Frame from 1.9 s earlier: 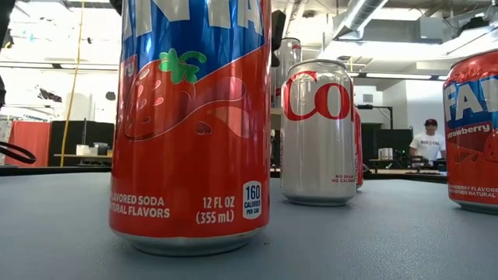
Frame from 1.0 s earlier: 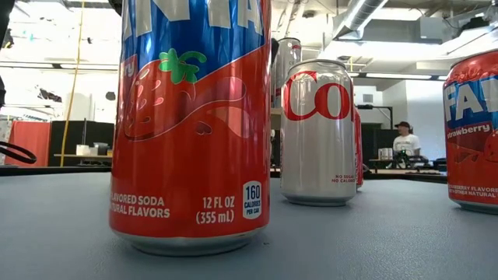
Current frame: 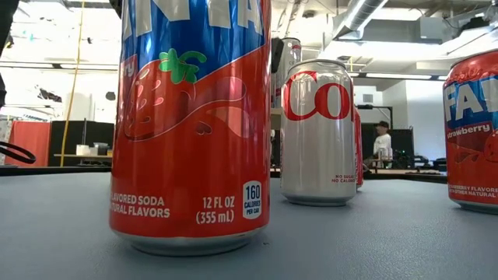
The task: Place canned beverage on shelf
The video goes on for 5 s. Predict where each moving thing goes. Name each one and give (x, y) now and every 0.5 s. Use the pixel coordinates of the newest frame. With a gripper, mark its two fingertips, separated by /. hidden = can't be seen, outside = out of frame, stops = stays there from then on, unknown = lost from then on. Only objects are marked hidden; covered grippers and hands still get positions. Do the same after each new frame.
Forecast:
robot's left gripper: (266, 71)/(266, 71) (257, 68)/(257, 68) (236, 50)/(236, 50) (215, 53)/(215, 53) (227, 59)/(227, 59) (231, 65)/(231, 65) (234, 59)/(234, 59) (228, 13)/(228, 13) outside outside outside
robot's right gripper: outside outside outside outside outside outside outside outside outside outside (489, 24)/(442, 47)

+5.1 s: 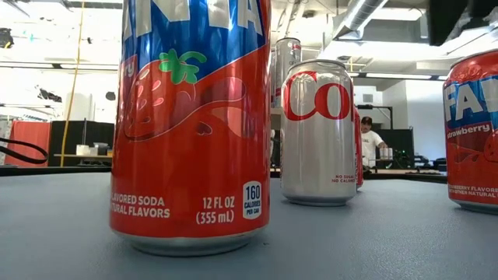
red strawberry Fanta can: (475, 132) (475, 132) (475, 132) (475, 132) (473, 132) (465, 134) (457, 99) (447, 56) (442, 30) stops
robot's right gripper: (482, 28)/(441, 51) outside/(496, 19) outside outside (496, 143)/(477, 152) (451, 153)/(446, 153) (482, 88)/(453, 99) (420, 11)/(398, 34) (438, 0)/(406, 27) stops

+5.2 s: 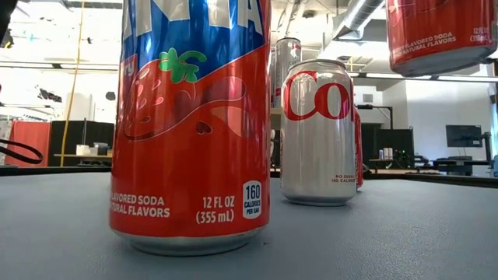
robot's left gripper: outside outside outside outside outside outside outside outside (205, 13)/(214, 0) (201, 51)/(210, 38) (210, 76)/(220, 67)
robot's right gripper: (432, 2)/(403, 28) outside/(403, 26) outside/(402, 25) outside/(402, 24) outside/(399, 22) outside outside outside outside outside/(442, 5) outside/(437, 10)

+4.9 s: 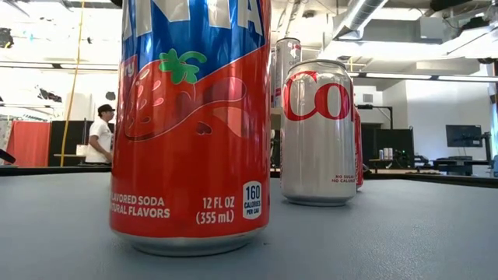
robot's left gripper: (209, 75)/(220, 65) (210, 78)/(220, 69) (211, 77)/(221, 67) (207, 79)/(220, 67) (197, 56)/(210, 44) outside outside outside outside outside (255, 23)/outside
robot's right gripper: outside/(437, 9) outside/(434, 12) outside/(434, 14) outside/(434, 14) outside/(434, 14) outside/(436, 12) outside/(446, 5) outside outside/(463, 0) stops

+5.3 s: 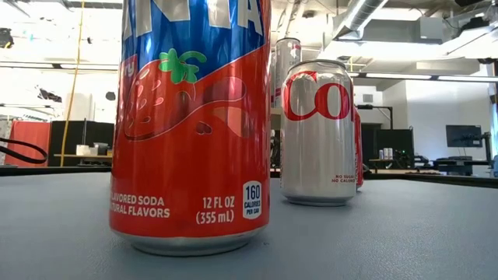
red strawberry Fanta can: (192, 124) (199, 92) (205, 64) (206, 51) (207, 38) (208, 28) hidden hidden hidden hidden hidden
robot's left gripper: (257, 46)/outside (258, 40)/outside outside outside outside (210, 25)/(223, 13) (212, 50)/(225, 40) (215, 65)/(229, 58) (212, 66)/(227, 59) (210, 70)/(227, 60) (209, 62)/(226, 53)

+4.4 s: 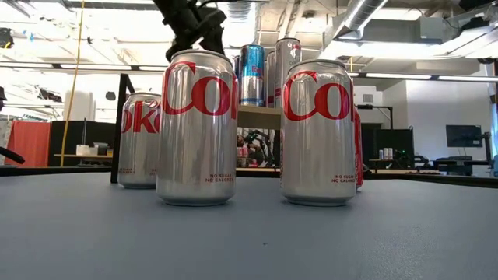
robot's left gripper: (211, 69)/(227, 59) (210, 64)/(226, 54) (201, 43)/(218, 35) (173, 25)/(185, 22) (196, 55)/(196, 54) (200, 62)/(200, 62) (210, 70)/(210, 70) (212, 21)/(212, 21) (194, 49)/(194, 49) (193, 71)/(193, 71) (197, 75)/(197, 75)
robot's right gripper: outside/(467, 8) outside/(467, 9) outside/(468, 10) outside/(477, 13) outside/(475, 13) outside/(475, 13) outside/(475, 13) outside/(481, 15) stops

